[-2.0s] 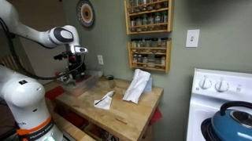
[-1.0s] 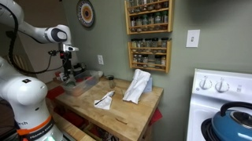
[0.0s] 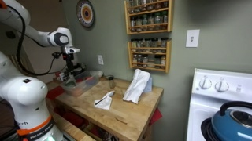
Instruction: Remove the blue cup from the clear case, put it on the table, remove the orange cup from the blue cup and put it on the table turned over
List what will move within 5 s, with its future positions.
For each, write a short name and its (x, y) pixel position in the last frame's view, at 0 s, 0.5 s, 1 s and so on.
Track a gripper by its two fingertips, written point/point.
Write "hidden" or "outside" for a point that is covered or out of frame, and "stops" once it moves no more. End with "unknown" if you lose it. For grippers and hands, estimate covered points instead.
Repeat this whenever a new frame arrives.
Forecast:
blue cup: (90, 81) (90, 81) (90, 81) (90, 81) (90, 81) (91, 81) (91, 81) (91, 77) (92, 70) (95, 69) (98, 70)
orange cup: (89, 79) (89, 79) (89, 79) (89, 79) (90, 79) (90, 79) (90, 79) (90, 75) (92, 68) (94, 68) (98, 69)
gripper: (73, 74)/(71, 72) (82, 77)/(81, 74) (88, 80)/(87, 77) (90, 80)/(90, 78) (90, 81)/(91, 79) (89, 82)/(89, 80) (89, 80)/(89, 80) (90, 77)/(90, 77) (91, 69)/(91, 68) (97, 68)/(97, 68) (98, 69)/(98, 69)

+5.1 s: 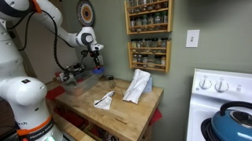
blue cup: (98, 70) (101, 79) (99, 87) (102, 91) (105, 92) stops
orange cup: (98, 69) (101, 77) (99, 85) (102, 89) (105, 90) (106, 90) stops
gripper: (99, 69)/(99, 69) (104, 77)/(103, 77) (103, 86)/(103, 85) (106, 90)/(105, 90) (110, 90)/(109, 89) (109, 89)/(105, 86) (105, 88)/(103, 84) (104, 88)/(102, 85) (104, 89)/(104, 87) (105, 89)/(105, 89) (106, 87)/(106, 86)

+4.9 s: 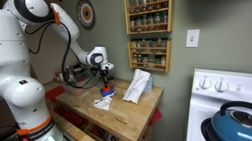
orange cup: (107, 89) (103, 85) (92, 86) (88, 87) (90, 87) (94, 87) (95, 88) (96, 89) stops
gripper: (106, 87)/(106, 87) (102, 82)/(101, 82) (90, 82)/(90, 82) (87, 83)/(87, 83) (89, 82)/(89, 82) (94, 83)/(94, 83) (95, 85)/(95, 85) (95, 85)/(95, 84) (97, 84)/(97, 84) (98, 89)/(98, 84) (99, 90)/(98, 81)

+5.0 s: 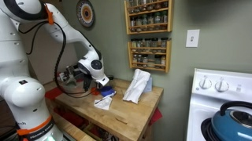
gripper: (99, 90)/(98, 81) (99, 90)/(99, 82) (99, 91)/(98, 84) (98, 89)/(94, 83) (95, 84)/(88, 81) (95, 82)/(86, 80) (94, 82)/(84, 81) (91, 86)/(79, 86) (91, 85)/(81, 88) (91, 85)/(81, 88) (93, 86)/(84, 89)

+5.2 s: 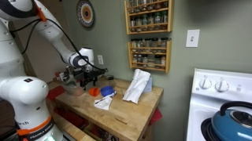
orange cup: (94, 92) (94, 92) (94, 92) (93, 92) (90, 92) (89, 92) (87, 93) (86, 93) (88, 93) (90, 94) (93, 95)
gripper: (94, 86)/(85, 90) (95, 88)/(87, 93) (96, 90)/(89, 94) (95, 91)/(90, 95) (91, 89)/(85, 93) (90, 90)/(84, 93) (89, 91)/(83, 94) (88, 91)/(81, 94) (88, 90)/(82, 93) (91, 90)/(84, 93) (91, 89)/(84, 93)

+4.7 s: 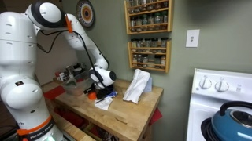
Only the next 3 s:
gripper: (90, 90)/(84, 93) (92, 88)/(84, 93) (91, 84)/(84, 89) (96, 77)/(88, 82) (99, 74)/(89, 78) (99, 74)/(88, 76) (96, 74)/(85, 76)

